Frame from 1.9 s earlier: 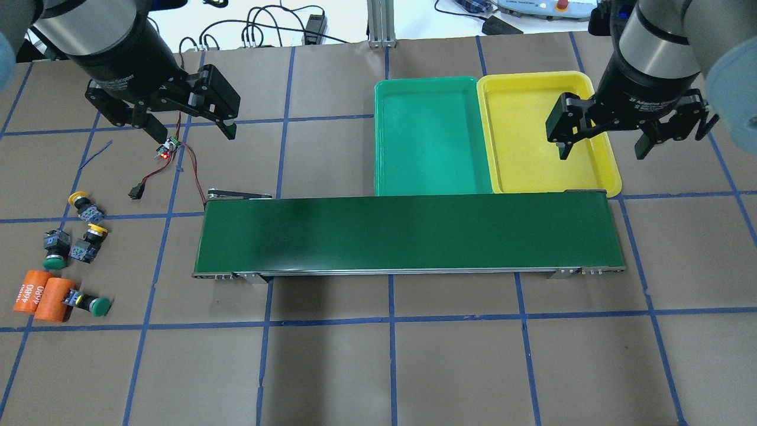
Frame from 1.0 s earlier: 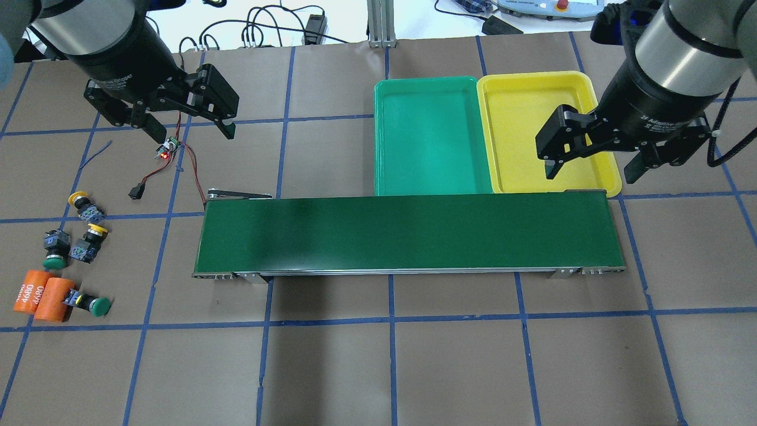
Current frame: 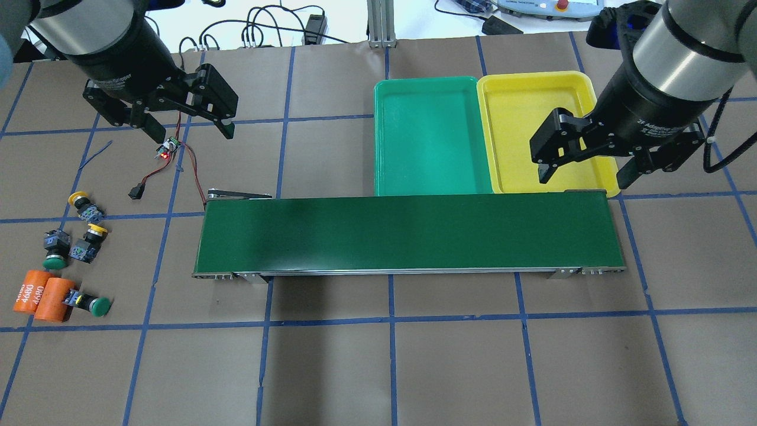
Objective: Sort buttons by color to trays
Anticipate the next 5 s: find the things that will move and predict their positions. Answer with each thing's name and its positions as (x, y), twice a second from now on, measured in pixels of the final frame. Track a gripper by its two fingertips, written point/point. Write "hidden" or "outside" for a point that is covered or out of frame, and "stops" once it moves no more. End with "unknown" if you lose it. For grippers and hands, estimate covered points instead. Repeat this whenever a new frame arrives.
robot's left gripper: (170, 139)/(232, 134) (170, 139)/(232, 134) (170, 139)/(233, 134) (147, 141)/(207, 135) (97, 159)/(147, 155) (63, 218)/(105, 221) (72, 254)/(104, 269) (72, 266)/(100, 287) (75, 257)/(105, 276) (28, 259)/(66, 268) (0, 273)/(40, 277)
robot's right gripper: (544, 177)/(616, 182) (543, 181)/(615, 186) (543, 183)/(614, 187) (543, 180)/(616, 185) (546, 180)/(618, 185) (546, 181)/(618, 186) (546, 185)/(617, 190) (546, 187)/(618, 192) (545, 197)/(616, 202) (544, 204)/(615, 209) (544, 203)/(614, 209)

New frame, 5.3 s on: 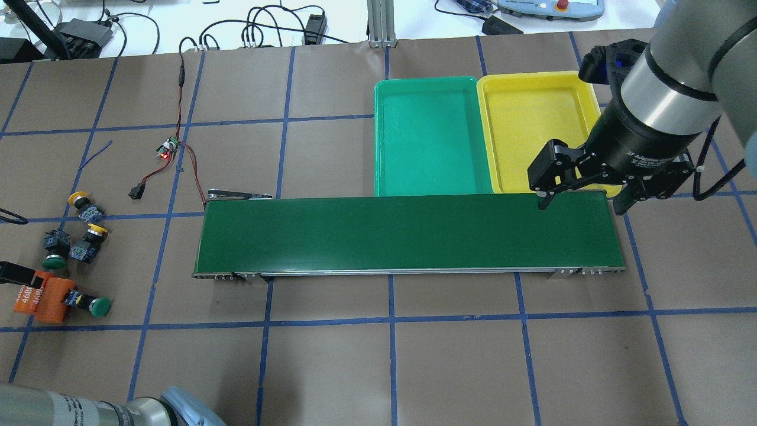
orange cylinder marked 4680: (31, 291) (32, 292) (30, 292) (26, 292) (21, 290) (52, 242) (92, 197) (161, 191) (234, 211) (268, 244) (272, 245)
robot's left gripper: (7, 281)/(44, 283) (16, 286)/(52, 287) (21, 288)/(56, 289) (26, 290)/(55, 291) (20, 281)/(38, 283) (31, 234)/(47, 241) (104, 193)/(114, 207) (180, 180)/(186, 197) (247, 206)/(250, 226) (278, 238)/(279, 260) (276, 232)/(279, 267)

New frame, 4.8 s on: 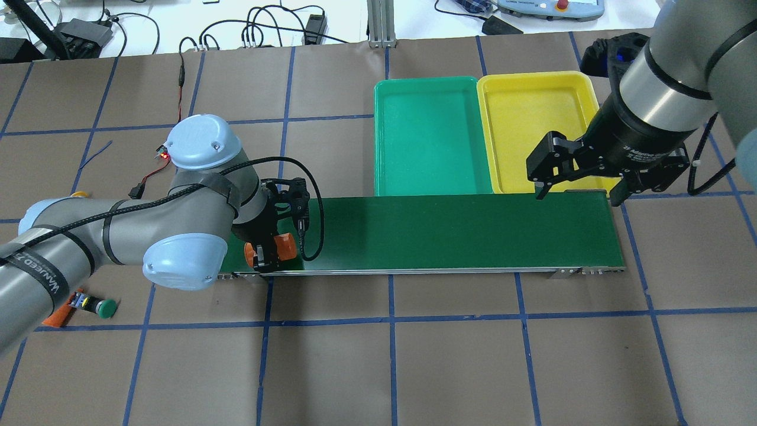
orange cylinder marked 4680: (271, 250) (274, 238) (283, 220) (296, 238) (303, 236) (308, 223) (318, 228) (326, 231) (333, 228) (342, 227) (351, 227)
plain orange cylinder: (57, 305) (57, 305) (57, 305) (57, 305) (57, 305) (56, 305) (52, 306) (53, 303) (74, 276) (137, 212) (235, 212)
robot's left gripper: (279, 241)/(281, 266) (263, 220)/(268, 262) (172, 210)/(189, 248) (96, 234)/(123, 260) (52, 267)/(84, 282) (53, 283)/(80, 299) (59, 291)/(77, 303) (60, 294)/(75, 303) (79, 253)/(90, 266) (150, 200)/(155, 219) (249, 202)/(251, 223)

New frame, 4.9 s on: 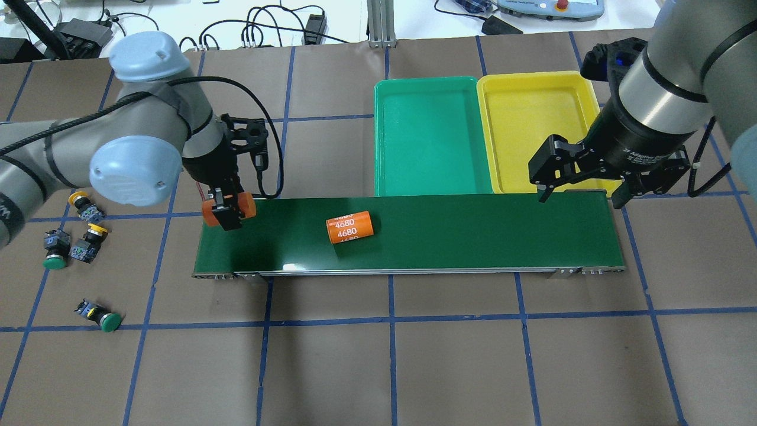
orange cylinder marked 4680: (350, 227) (356, 227) (367, 227) (373, 228) (385, 228) (394, 228) (401, 228) (410, 228) (418, 228) (428, 228) (440, 227)
plain orange cylinder: (229, 209) (265, 227) (282, 238) (289, 232) (300, 230) (310, 233) (317, 234) (325, 231) (333, 232) (343, 231) (354, 231)
robot's left gripper: (238, 198)/(239, 220) (286, 220)/(287, 243) (288, 222)/(291, 254) (238, 202)/(251, 240) (140, 227)/(154, 260) (105, 256)/(121, 291) (73, 271)/(90, 308) (75, 283)/(73, 324) (100, 292)/(75, 333) (113, 294)/(85, 334) (109, 300)/(85, 337)

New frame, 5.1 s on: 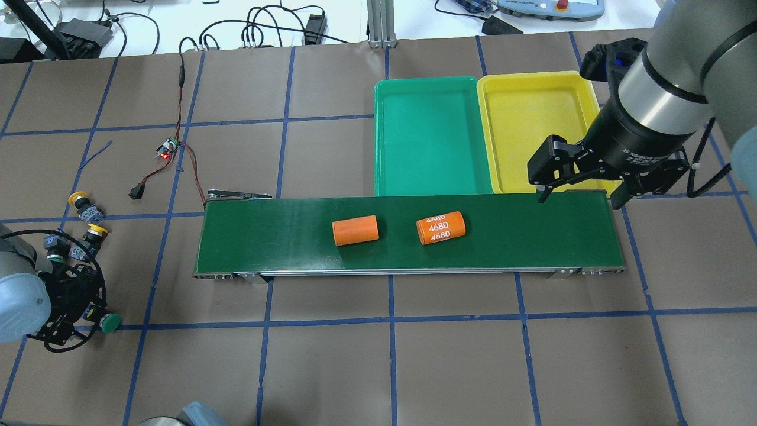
orange cylinder marked 4680: (441, 227) (446, 227) (456, 227) (467, 227) (477, 226) (486, 226) (495, 226) (503, 226) (511, 226) (519, 226) (529, 226)
plain orange cylinder: (356, 231) (360, 230) (370, 230) (381, 230) (391, 230) (400, 230) (410, 230) (416, 229) (424, 229) (433, 228) (442, 228)
green push button: (99, 316) (98, 318) (124, 255) (208, 215) (281, 229) (306, 239) (314, 240) (322, 240) (330, 240) (338, 239) (348, 239)
robot's left gripper: (108, 302)/(86, 337) (102, 297)/(95, 311) (125, 235)/(120, 250) (215, 207)/(214, 221) (291, 228)/(293, 242) (277, 212)/(285, 246) (172, 185)/(188, 221) (82, 207)/(105, 235) (63, 225)/(88, 248) (67, 234)/(92, 255) (83, 241)/(100, 255)
robot's right gripper: (542, 196)/(611, 203) (542, 196)/(611, 203) (542, 196)/(611, 202) (542, 195)/(611, 202) (542, 193)/(611, 200) (541, 188)/(608, 194) (540, 178)/(607, 192) (542, 166)/(605, 192) (541, 162)/(598, 196) (538, 160)/(589, 199) (529, 170)/(574, 213)

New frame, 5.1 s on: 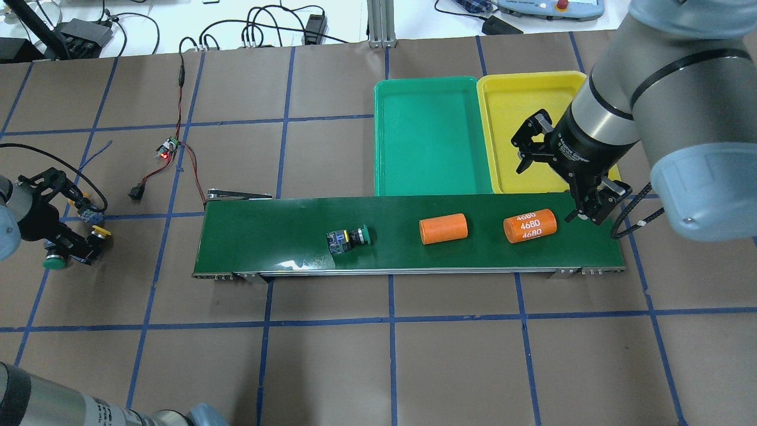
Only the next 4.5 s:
orange cylinder marked 4680: (530, 226) (536, 226) (546, 225) (554, 225) hidden hidden (584, 224) (591, 224) (600, 224) (610, 224)
plain orange cylinder: (444, 228) (450, 228) (459, 228) (468, 228) (476, 228) (483, 228) (495, 227) (503, 227) (514, 227) (525, 226)
green push button: (349, 239) (355, 239) (364, 239) (373, 239) (381, 238) (389, 238) (400, 238) (406, 238) (416, 238) (427, 238)
yellow push button: (92, 244) (100, 234) (173, 220) (242, 213) (280, 224) (315, 235) (326, 234) (333, 233) (342, 233) (352, 233)
robot's left gripper: (85, 242)/(101, 255) (97, 226)/(107, 236) (149, 195)/(155, 210) (251, 209)/(250, 227) (296, 228)/(291, 252) (217, 194)/(219, 235) (108, 202)/(123, 233) (57, 214)/(88, 231) (35, 242)/(70, 250) (33, 243)/(66, 249)
robot's right gripper: (526, 171)/(570, 215) (504, 174)/(539, 221) (491, 170)/(522, 217) (491, 167)/(520, 214) (486, 167)/(512, 215) (461, 178)/(485, 223) (449, 186)/(471, 230) (445, 195)/(467, 236) (431, 204)/(451, 243) (424, 210)/(444, 248)

